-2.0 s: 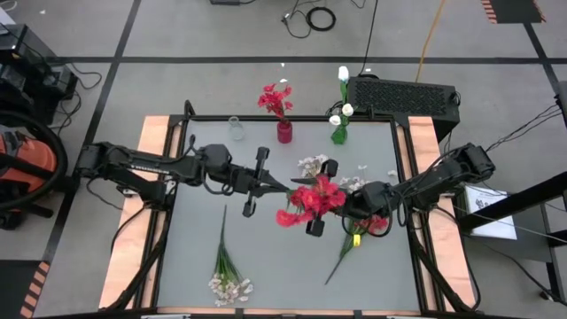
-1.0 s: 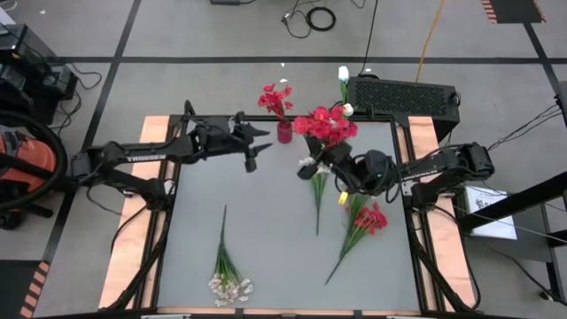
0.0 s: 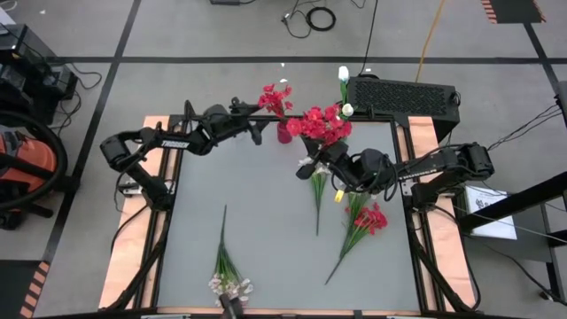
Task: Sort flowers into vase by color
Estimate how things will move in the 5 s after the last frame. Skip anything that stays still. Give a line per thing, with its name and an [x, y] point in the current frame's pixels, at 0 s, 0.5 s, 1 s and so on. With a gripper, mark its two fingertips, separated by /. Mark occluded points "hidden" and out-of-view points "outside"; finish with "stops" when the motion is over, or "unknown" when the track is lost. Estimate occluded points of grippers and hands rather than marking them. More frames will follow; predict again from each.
red flower bunch: [320, 133] [319, 127] [309, 119] [287, 109] [276, 102] [276, 100] [276, 99] [275, 99] [274, 101] [278, 104] [284, 106]
robot's left gripper: [265, 106]/[273, 118] [275, 106]/[280, 115] [278, 105]/[278, 106] [276, 101]/[277, 102] [271, 97]/[272, 98] stops
robot's right gripper: [299, 128]/[299, 127] [302, 123]/[302, 123] [303, 117]/[303, 117] [283, 112]/[283, 112] [281, 106]/[281, 106] [280, 106]/[280, 105] [280, 103]/[280, 103] [280, 106]/[280, 106] [277, 111]/[284, 108] [276, 122]/[290, 115] [280, 128]/[295, 118]

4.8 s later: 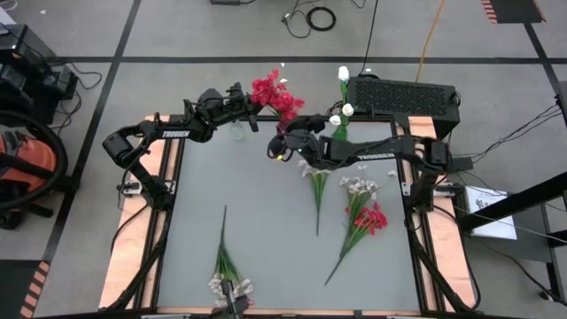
red flower bunch: [361, 232] [361, 232] [361, 232] [361, 232] [361, 232] [358, 230] [353, 228] [349, 222] [343, 201] [337, 180] [326, 161]
white flower bunch: [355, 204] [355, 204] [355, 204] [355, 204] [355, 204] [351, 204] [346, 204] [342, 205] [340, 212] [339, 219] [338, 224]
robot's left gripper: [270, 98]/[271, 99] [270, 101]/[272, 107] [261, 104]/[266, 117] [253, 115]/[257, 130] [260, 126]/[262, 142] [263, 141]/[264, 157] [264, 142]/[266, 158] [264, 141]/[266, 157] [265, 139]/[267, 156] [268, 148]/[269, 166] [276, 167]/[272, 186]
robot's right gripper: [278, 126]/[293, 117] [287, 131]/[302, 119] [306, 144]/[320, 128] [334, 186]/[347, 173] [342, 238]/[357, 230] [345, 246]/[361, 242] [349, 241]/[362, 237] [352, 241]/[353, 241] [359, 240]/[359, 240] [345, 220]/[345, 220] [336, 176]/[336, 176]

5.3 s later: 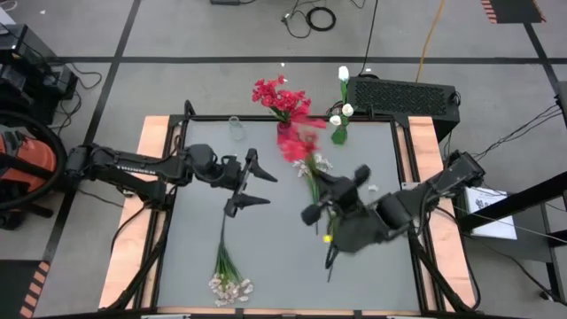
red flower bunch: [306, 153] [300, 142] [317, 159] [313, 161] [311, 162] [318, 160] [322, 157] [323, 153] stops
robot's left gripper: [277, 180]/[270, 201] [277, 184]/[270, 205] [286, 172]/[282, 192] [307, 186]/[301, 206] [313, 189]/[311, 196] [307, 180]/[307, 181] [299, 174]/[299, 175] [297, 173]/[297, 174] [291, 161]/[291, 167] [269, 124]/[275, 133] [275, 115]/[286, 128]
robot's right gripper: [314, 167]/[314, 167] [313, 158]/[313, 158] [313, 171]/[313, 171] [308, 171]/[309, 171] [306, 172]/[307, 172] [307, 170]/[311, 162] [307, 171]/[315, 157] [307, 161]/[310, 156] [312, 154]/[312, 154] [309, 149]/[309, 149] [313, 149]/[313, 149]

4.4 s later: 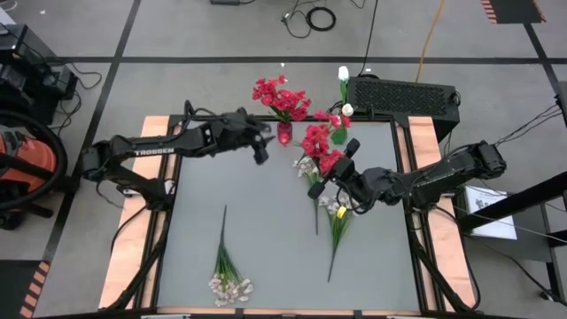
red flower bunch: [320, 149] [322, 149] [324, 149] [324, 149] [323, 150] [318, 149] [311, 147] [296, 140] [291, 134] [290, 129] [291, 125]
red flower bunch: [271, 100] [273, 99] [274, 97] [277, 96] [281, 94] stops
robot's left gripper: [270, 128]/[275, 138] [275, 118]/[285, 130] [273, 108]/[285, 120] [277, 108]/[285, 121] [280, 111]/[286, 121] [282, 110]/[286, 116] [284, 111]/[284, 112] [282, 108]/[282, 109] stops
robot's right gripper: [309, 149]/[309, 149] [312, 150]/[312, 150] [312, 150]/[312, 150] [311, 151]/[311, 151] [310, 152]/[310, 152] [309, 151]/[309, 151] [299, 149]/[299, 149] [292, 138]/[292, 138] [284, 130]/[284, 130] [285, 123]/[285, 123] [285, 121]/[285, 121]

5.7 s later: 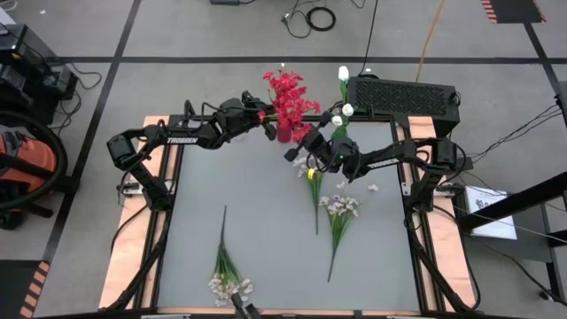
red flower bunch: [293, 121] [294, 119] [295, 118] [296, 118] [297, 117] [294, 114] [290, 111] stops
robot's left gripper: [279, 106]/[280, 106] [279, 108]/[279, 108] [278, 105]/[278, 106] [277, 109]/[277, 110] [276, 111]/[277, 111] [272, 112]/[277, 119] [260, 115]/[267, 126] [263, 126]/[269, 138] [265, 129]/[271, 141] [257, 135]/[262, 147] [251, 150]/[253, 165]
robot's right gripper: [288, 118]/[288, 118] [288, 121]/[288, 121] [289, 120]/[289, 120] [289, 121]/[289, 121] [289, 122]/[291, 121] [289, 123]/[292, 120] [291, 123]/[291, 123] [292, 124]/[292, 124] [292, 127]/[294, 126] [295, 139]/[302, 132] [315, 179]/[323, 173]

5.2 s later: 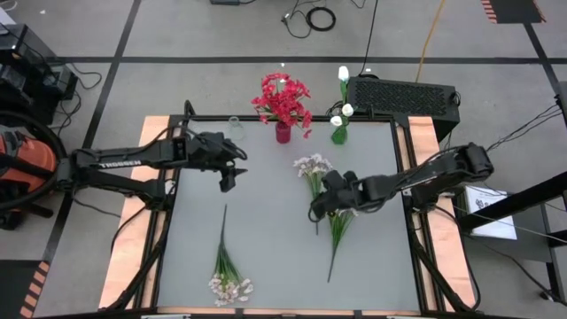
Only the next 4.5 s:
white flower bunch: [314, 182] [314, 182] [297, 175] [281, 168] [269, 170] [275, 180] [281, 182] [282, 180] [275, 179] [270, 179]
white flower bunch: [338, 224] [338, 224] [325, 213] [312, 201] [309, 210] [310, 215] [302, 211] stops
robot's left gripper: [243, 156]/[246, 170] [235, 172]/[239, 185] [233, 170]/[237, 183] [244, 189]/[244, 199] [240, 199]/[238, 211] [264, 188]/[264, 205] [261, 191]/[260, 208] [248, 188]/[247, 205] stops
robot's right gripper: [316, 193]/[324, 187] [311, 200]/[319, 195] [313, 198]/[316, 196] [297, 195]/[297, 194] [285, 195]/[285, 194] [285, 190]/[288, 186] [296, 192]/[298, 189] [287, 188]/[293, 179] [288, 184]/[288, 184] [276, 189]/[276, 189]

